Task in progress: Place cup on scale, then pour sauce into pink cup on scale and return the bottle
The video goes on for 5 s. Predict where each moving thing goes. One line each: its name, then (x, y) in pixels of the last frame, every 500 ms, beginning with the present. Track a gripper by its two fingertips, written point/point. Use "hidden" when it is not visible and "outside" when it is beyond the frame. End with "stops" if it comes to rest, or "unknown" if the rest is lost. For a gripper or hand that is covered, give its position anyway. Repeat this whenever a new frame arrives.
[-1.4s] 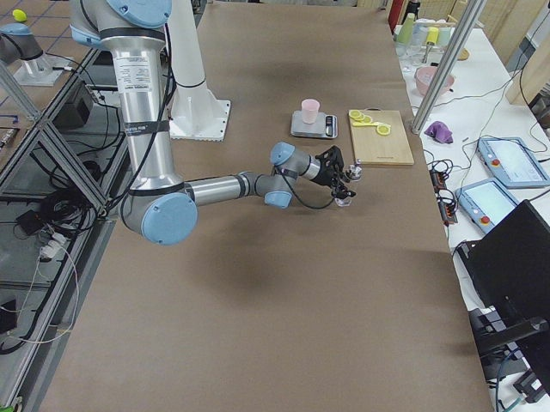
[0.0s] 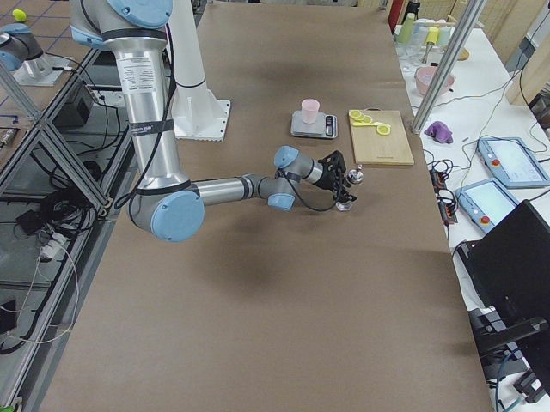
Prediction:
robot's right gripper: (352, 187)/(355, 199) (352, 187)/(356, 200) (352, 187)/(355, 200) (351, 187)/(355, 200) (349, 183)/(354, 201) (344, 183)/(348, 201) (331, 179)/(335, 198) (314, 159)/(318, 178) (332, 151)/(338, 173) (353, 172)/(365, 194) (359, 226)/(366, 255)

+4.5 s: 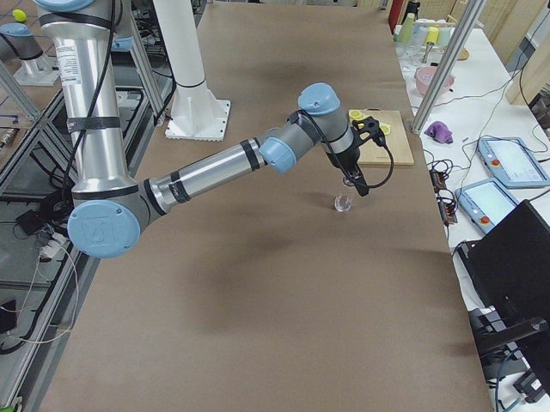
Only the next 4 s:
robot's left gripper: outside/(334, 5) outside/(334, 2) outside outside outside outside outside stops
robot's right gripper: (353, 172)/(365, 193) (359, 226)/(366, 254) (343, 262)/(348, 293) (326, 254)/(326, 284) (301, 257)/(300, 286) (302, 259)/(303, 289) (310, 255)/(313, 285) (313, 259)/(315, 290) (313, 261)/(315, 293)

